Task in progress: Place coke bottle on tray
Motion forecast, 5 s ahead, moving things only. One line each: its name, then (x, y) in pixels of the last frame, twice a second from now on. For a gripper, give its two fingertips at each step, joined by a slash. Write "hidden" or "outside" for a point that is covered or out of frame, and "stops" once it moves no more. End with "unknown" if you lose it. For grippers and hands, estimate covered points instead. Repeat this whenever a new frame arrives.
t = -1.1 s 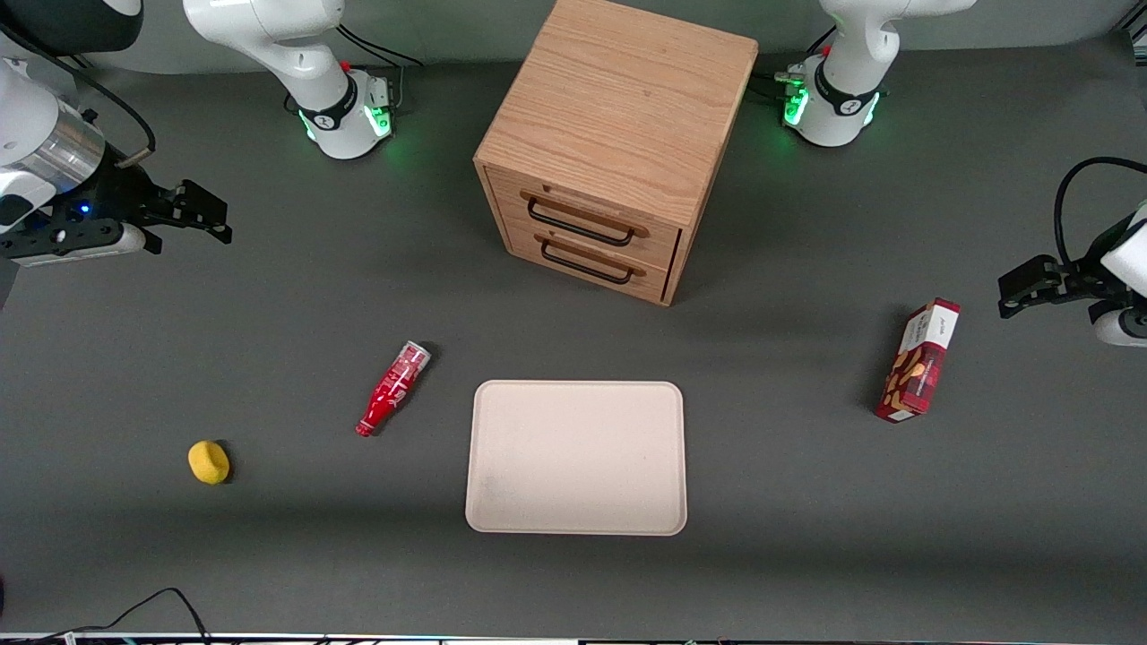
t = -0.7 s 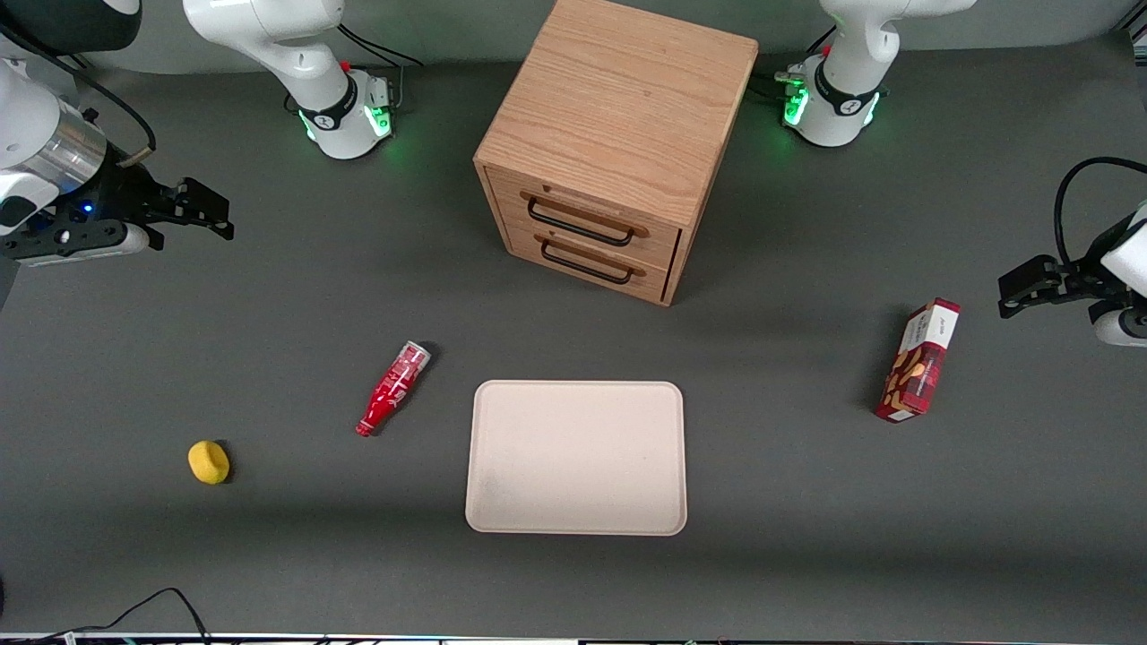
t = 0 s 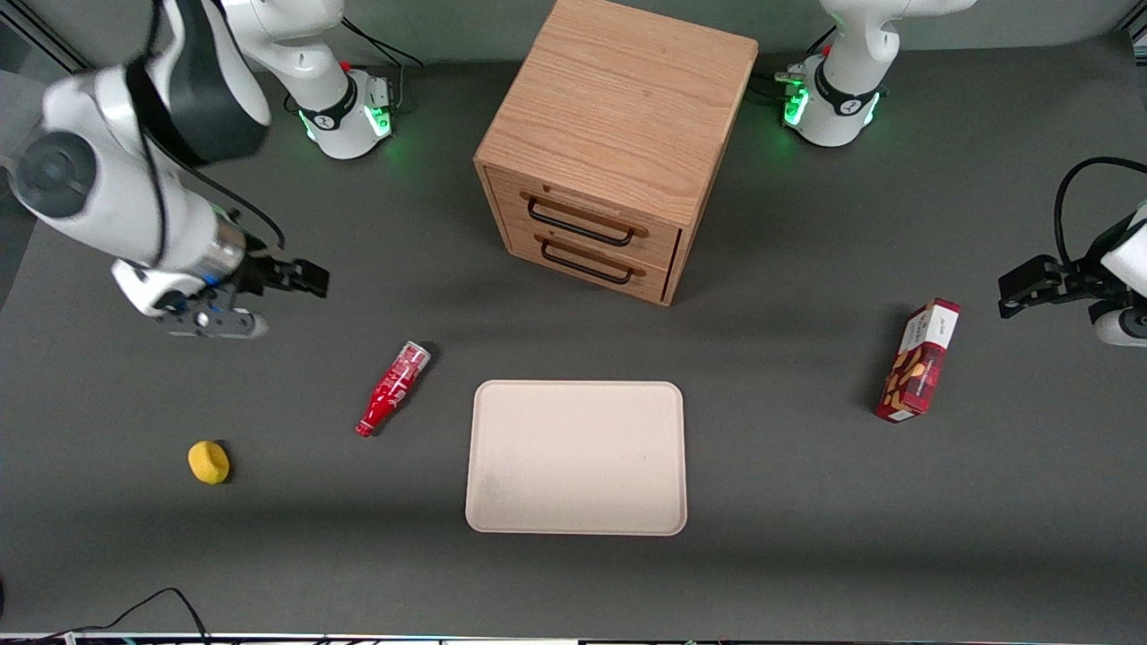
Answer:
red coke bottle: (394, 387) (394, 387) (394, 387) (388, 383) (360, 366) (331, 348) (335, 351) (379, 380) (423, 409) (459, 435) (484, 459)
gripper: (265, 290)/(323, 293) (341, 348)/(387, 364) (360, 360)/(398, 383) (379, 363)/(413, 388) (387, 372)/(407, 386) (353, 357)/(376, 372) (267, 291)/(299, 304) (253, 288)/(288, 298) (379, 350)/(414, 354) (450, 424)/(480, 426) (468, 442)/(496, 443)

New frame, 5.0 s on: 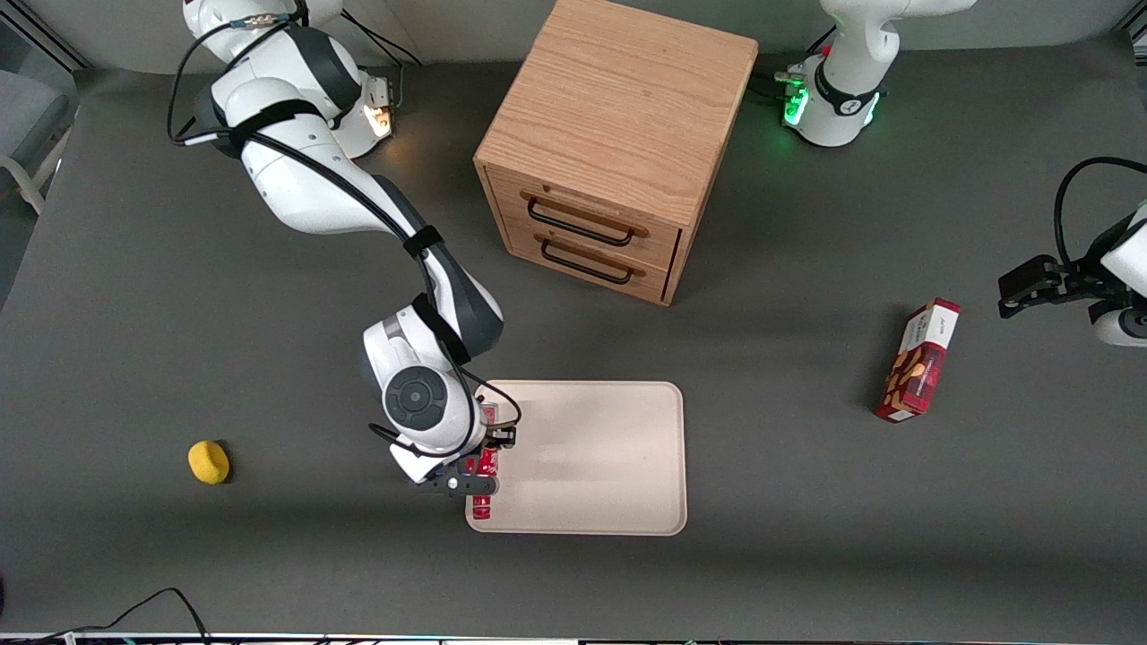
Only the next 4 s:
red coke bottle: (484, 459) (490, 457) (493, 456) (499, 455) (502, 455) (502, 455) (506, 455) (519, 455) (538, 455)
gripper: (468, 442)/(496, 443) (475, 442)/(503, 442) (459, 446)/(507, 448) (457, 447)/(506, 448) (457, 447)/(506, 448) (457, 447)/(506, 448) (455, 449)/(505, 451) (442, 436)/(494, 438) (395, 394)/(450, 396)

